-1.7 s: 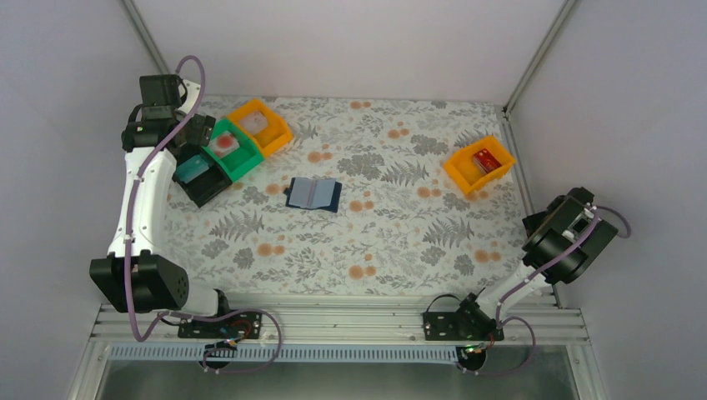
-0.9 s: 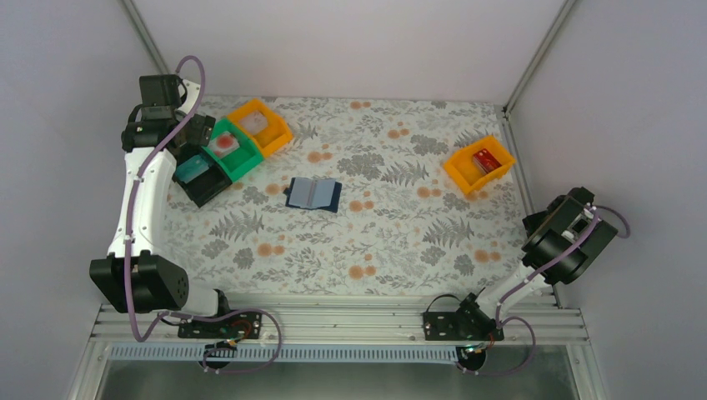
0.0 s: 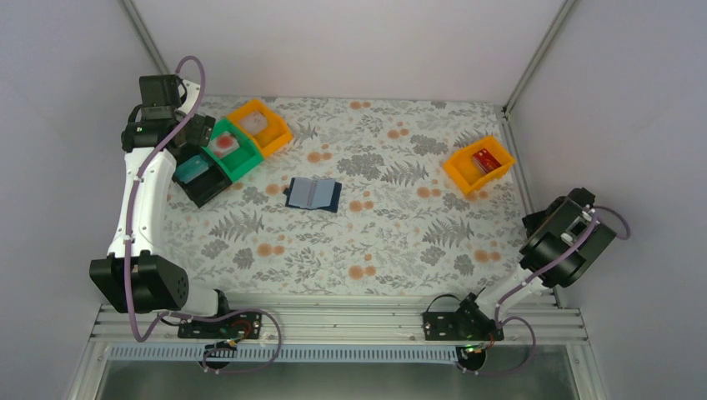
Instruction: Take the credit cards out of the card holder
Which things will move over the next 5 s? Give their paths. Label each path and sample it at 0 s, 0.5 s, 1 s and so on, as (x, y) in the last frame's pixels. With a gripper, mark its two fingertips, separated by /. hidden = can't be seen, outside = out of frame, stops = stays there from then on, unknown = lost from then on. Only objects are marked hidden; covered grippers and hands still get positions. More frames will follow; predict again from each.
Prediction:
robot's left gripper: (161, 109)/(203, 123) (162, 110)/(203, 125) (162, 110)/(203, 124) (179, 109)/(218, 123) (279, 99)/(299, 130) (332, 120)/(329, 161) (337, 130)/(328, 164) (333, 148)/(330, 158) (327, 160)/(327, 160) (313, 170)/(313, 170) (309, 175)/(309, 175)
robot's right gripper: (529, 229)/(536, 246) (527, 226)/(533, 243) (528, 216)/(534, 233) (512, 195)/(520, 212) (489, 140)/(499, 155) (375, 137)/(389, 142) (339, 166)/(349, 166) (336, 165)/(346, 165) (335, 165)/(354, 160) (331, 172)/(342, 146) (322, 163)/(323, 156)

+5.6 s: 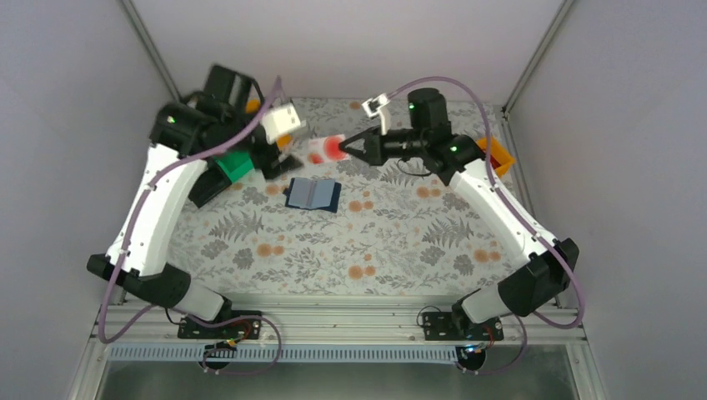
white card with red circles: (327, 149) (347, 142) (334, 137) (328, 134) (329, 132) (281, 121) (225, 144) stops
robot's left gripper: (286, 127)/(303, 164) (236, 101)/(268, 153) (315, 129)/(317, 165) (323, 130)/(318, 160) (327, 133)/(327, 133) (271, 111)/(271, 111) (222, 122)/(222, 122) (221, 129)/(221, 129) (215, 131)/(215, 131) stops
robot's right gripper: (340, 146)/(340, 146) (359, 141)/(360, 141) (347, 135)/(347, 136) (338, 133)/(338, 133) (338, 131)/(338, 132) (354, 106)/(365, 133) (374, 112)/(398, 127) (378, 122)/(401, 138) (378, 120)/(400, 136) (381, 120)/(401, 137) (386, 119)/(406, 136)

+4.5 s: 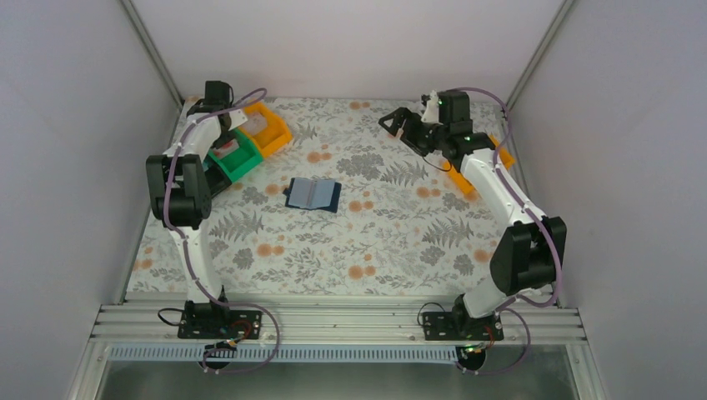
blue card holder: (313, 194) (313, 194) (313, 194) (313, 194) (313, 194) (308, 194) (306, 193) (309, 194) (308, 195) (309, 195) (319, 181)
robot's left gripper: (212, 132)/(212, 132) (214, 136)/(214, 136) (217, 125)/(228, 138) (255, 129)/(269, 145) (274, 178)/(287, 188) (271, 165)/(291, 181) (247, 47)/(271, 65) (267, 172)/(293, 181) (276, 192)/(297, 200) (282, 191)/(299, 197) (262, 172)/(282, 180)
robot's right gripper: (381, 120)/(402, 137) (386, 120)/(406, 136) (388, 122)/(407, 139) (347, 156)/(365, 164) (327, 190)/(339, 195) (318, 189)/(326, 193) (316, 188)/(326, 193) (317, 187)/(330, 192) (311, 189)/(326, 194) (306, 188)/(318, 194) (318, 177)/(318, 178)

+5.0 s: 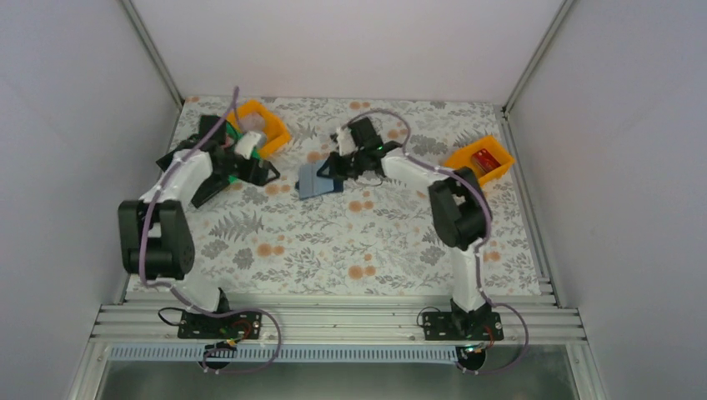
blue card holder: (320, 180) (316, 125) (319, 119) (317, 117) (316, 115) (316, 114) (316, 110) (304, 103) (305, 106) (310, 134) (316, 161)
red credit card: hidden hidden hidden hidden hidden hidden hidden (298, 108) (297, 110) (306, 140) (306, 167)
robot's left gripper: (260, 167)/(280, 175) (264, 119)/(280, 140) (283, 122)/(297, 149) (270, 115)/(287, 146) (277, 114)/(286, 130) (289, 120)/(293, 130) (302, 131)/(302, 132) (287, 122)/(288, 123) (286, 124)/(287, 126) (293, 153)/(293, 154) (293, 175)/(293, 177)
robot's right gripper: (318, 173)/(319, 173) (321, 123)/(321, 123) (321, 117)/(321, 117) (322, 114)/(322, 114) (322, 114)/(322, 114) (321, 116)/(321, 116) (320, 114)/(320, 114) (322, 120)/(346, 100) (301, 132)/(317, 109) (328, 128)/(353, 103) (327, 161)/(333, 130)

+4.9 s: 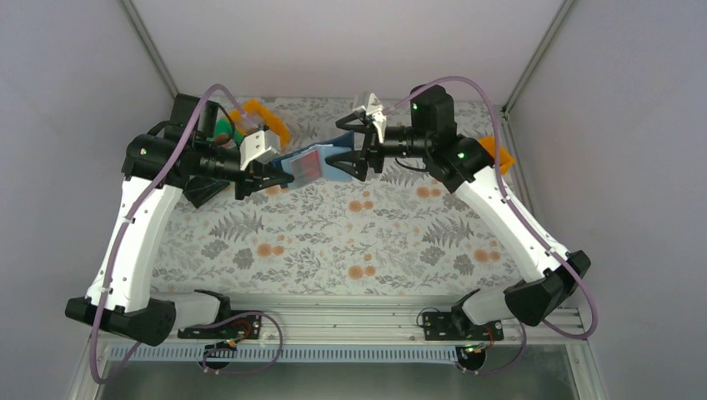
blue card holder: (316, 161) (317, 162) (315, 157) (312, 151) (309, 145) (307, 142) (300, 133) (290, 128) (302, 145) (308, 148) (315, 133)
red credit card: (306, 167) (305, 167) (310, 161) (317, 154) (325, 147) (321, 147) hidden (297, 133) (315, 148) (321, 152) (328, 137)
robot's left gripper: (293, 174)/(293, 176) (290, 172)/(291, 176) (288, 170)/(289, 177) (294, 152)/(298, 166) (288, 140)/(300, 167) (293, 149)/(294, 150) (277, 138)/(278, 139) (273, 137)/(274, 138) (287, 156)/(287, 157) (288, 161)/(289, 162) (250, 124)/(273, 144)
robot's right gripper: (326, 160)/(336, 125) (329, 156)/(329, 154) (331, 158)/(331, 156) (325, 149)/(325, 147) (321, 138)/(321, 137) (318, 140)/(319, 135) (337, 158)/(347, 130) (314, 158)/(328, 132) (317, 163)/(323, 138) (326, 160)/(326, 157) (331, 146)/(332, 144)

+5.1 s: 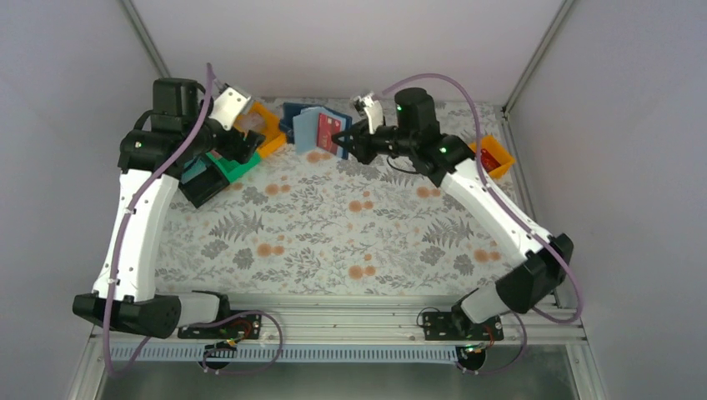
blue card holder: (317, 129) (309, 142) (307, 153) (305, 160) (304, 164) (302, 167) (301, 170) stops
red credit card: (329, 134) (317, 144) (312, 156) (307, 164) (305, 169) (304, 173) stops
robot's left gripper: (234, 115)/(265, 137) (293, 138)/(301, 151) (296, 154)/(300, 163) (301, 168)/(301, 168) (298, 171)/(298, 171) (296, 173)/(296, 173) (294, 173)/(295, 175) stops
robot's right gripper: (334, 137)/(335, 135) (320, 147)/(322, 146) (316, 161)/(316, 159) (312, 173)/(313, 162) (318, 172)/(318, 169) (317, 175)/(318, 168) (317, 175)/(317, 173) stops

